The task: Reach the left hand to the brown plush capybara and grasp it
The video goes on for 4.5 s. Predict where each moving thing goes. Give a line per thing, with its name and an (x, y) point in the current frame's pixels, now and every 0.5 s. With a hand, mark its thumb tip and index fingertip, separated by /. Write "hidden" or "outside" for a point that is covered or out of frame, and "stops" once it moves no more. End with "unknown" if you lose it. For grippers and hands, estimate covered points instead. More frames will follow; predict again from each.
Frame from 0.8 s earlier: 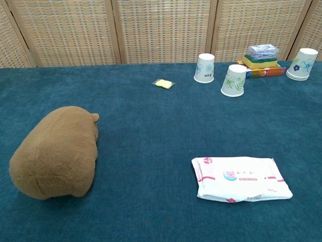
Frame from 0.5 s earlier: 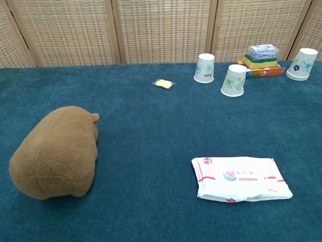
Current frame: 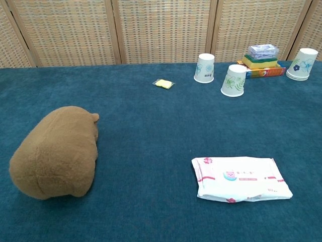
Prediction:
black five-fingered robot hand: outside outside outside (10, 103)/(18, 95) (29, 111)/(36, 104) (45, 118)/(51, 112) (48, 120)/(54, 114) (49, 122)/(55, 115) stops

